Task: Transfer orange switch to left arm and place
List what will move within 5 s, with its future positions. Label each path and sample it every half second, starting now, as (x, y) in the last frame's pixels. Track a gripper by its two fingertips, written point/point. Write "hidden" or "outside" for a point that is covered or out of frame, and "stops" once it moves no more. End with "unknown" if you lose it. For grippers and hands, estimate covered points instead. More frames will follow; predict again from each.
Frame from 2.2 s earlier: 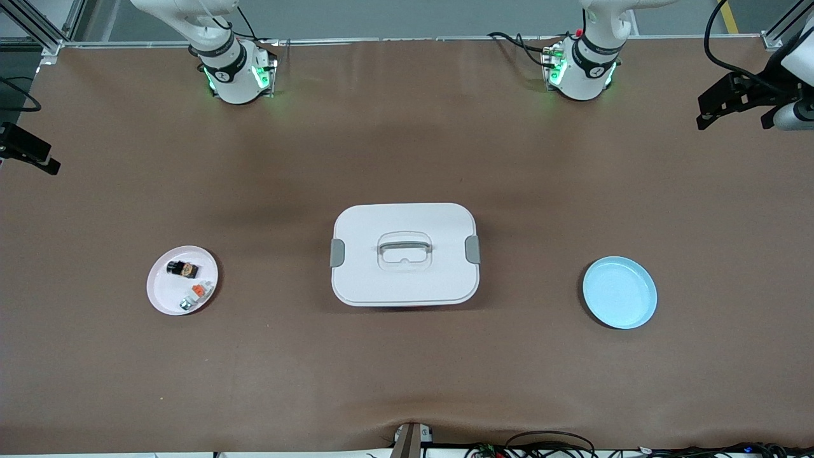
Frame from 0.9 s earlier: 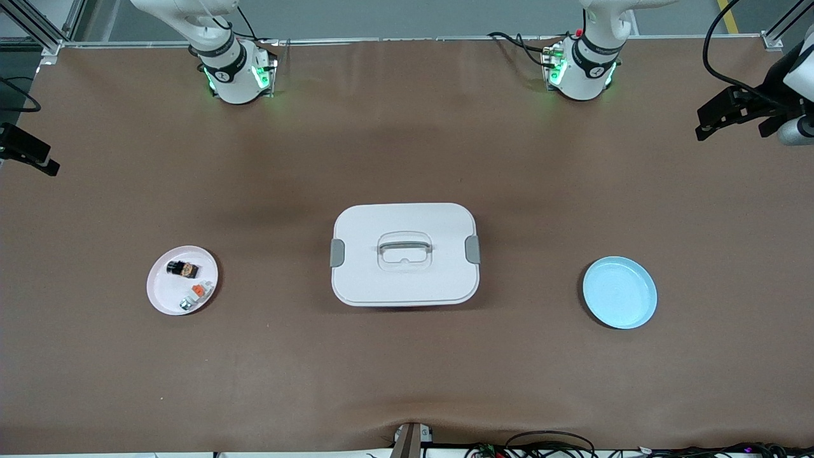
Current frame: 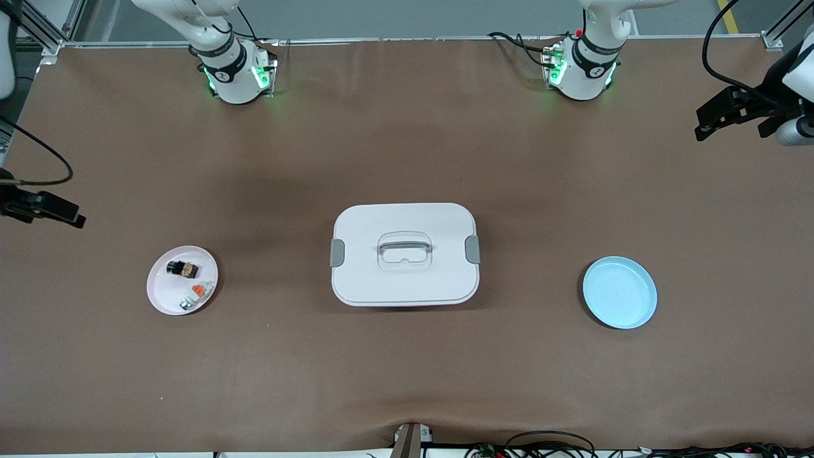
robot's right gripper: (33, 218)/(80, 222) (77, 231)/(114, 240) (122, 247)/(155, 257) (147, 256)/(178, 268) (160, 263)/(190, 274) (163, 264)/(193, 272) (160, 263)/(191, 271) stops

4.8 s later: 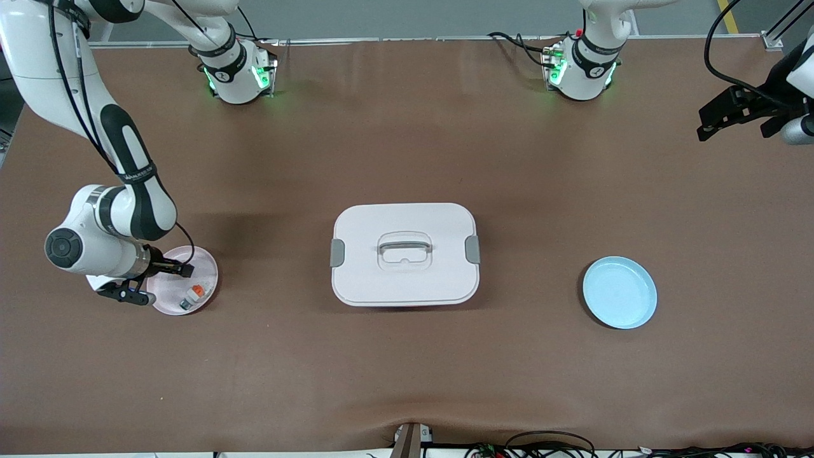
black and orange switch: (179, 267) (178, 263) (190, 253) (226, 242) (272, 231) (307, 223) (347, 215) (381, 210) (420, 206) (442, 206) (462, 205)
robot's left gripper: (702, 136)/(761, 133) (701, 136)/(759, 133) (698, 136)/(756, 133) (697, 136)/(756, 134) (698, 137)/(756, 134) (694, 146)/(752, 144) (694, 154)/(750, 151) (687, 156)/(742, 154) (625, 164)/(668, 171) (576, 176)/(615, 185) (501, 205)/(541, 215)
robot's right gripper: (165, 264)/(188, 269) (165, 255)/(187, 262) (170, 245)/(190, 255) (218, 230)/(235, 248) (268, 216)/(282, 241) (303, 204)/(314, 234) (344, 195)/(352, 229) (378, 188)/(384, 224) (418, 185)/(421, 222) (448, 180)/(449, 217) (475, 182)/(475, 220)

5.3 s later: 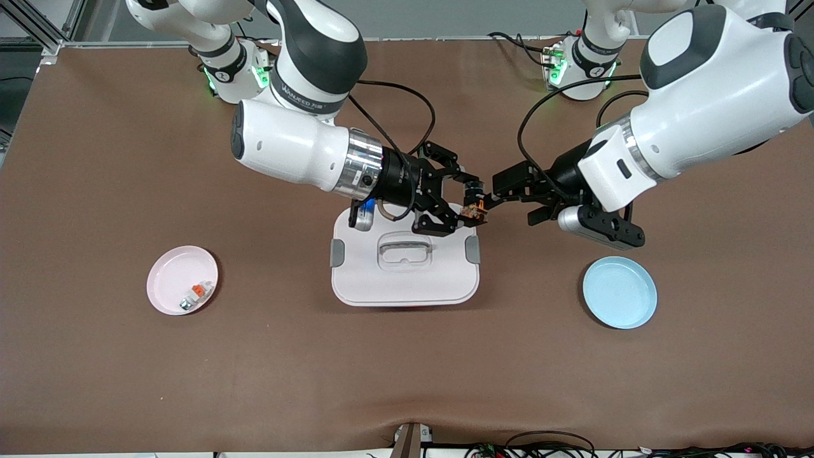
black and orange switch: (473, 205) (473, 206) (473, 206) (474, 208) (476, 208) (480, 206) (492, 206) (507, 209) (538, 209) (583, 207) (591, 238)
robot's left gripper: (486, 203)/(526, 219) (475, 206)/(512, 226) (458, 203)/(493, 222) (450, 209)/(465, 216) (452, 209)/(464, 215) (457, 204)/(471, 211) (461, 202)/(474, 208) (478, 206)/(489, 211) (496, 203)/(496, 204) (554, 203)/(554, 203) (617, 235)/(617, 235)
robot's right gripper: (477, 184)/(476, 221) (476, 185)/(476, 222) (476, 185)/(476, 222) (477, 186)/(476, 223) (479, 185)/(478, 222) (481, 182)/(481, 219) (485, 179)/(485, 217) (476, 179)/(475, 229) (475, 179)/(474, 229) (437, 194)/(446, 238) (364, 207)/(389, 238)

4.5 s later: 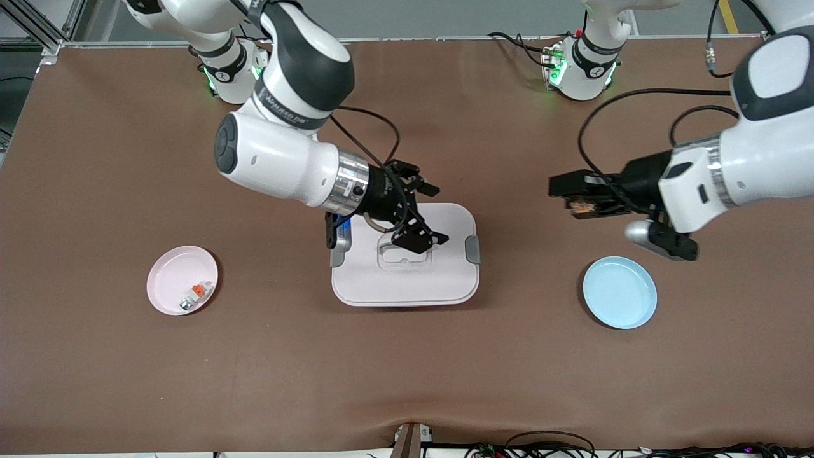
black and orange switch: (582, 206) (590, 237) (598, 267) (606, 298) (613, 301) stops
robot's left gripper: (551, 202)/(551, 202) (615, 234)/(616, 234) (619, 281)/(619, 281) (614, 303)/(617, 303) (610, 308)/(628, 309) (622, 311)/(660, 311) (693, 300)/(742, 297) (753, 265)/(811, 259) (759, 221)/outside (754, 198)/(813, 191) (712, 165)/(771, 162)
robot's right gripper: (439, 194)/(447, 238) (366, 206)/(391, 238) (308, 228)/(342, 247) (226, 244)/(267, 252) (137, 248)/(183, 247) (42, 233)/(95, 228) (6, 220)/(60, 218) outside/(47, 201) outside/(37, 186) outside/(41, 183) outside/(41, 187)

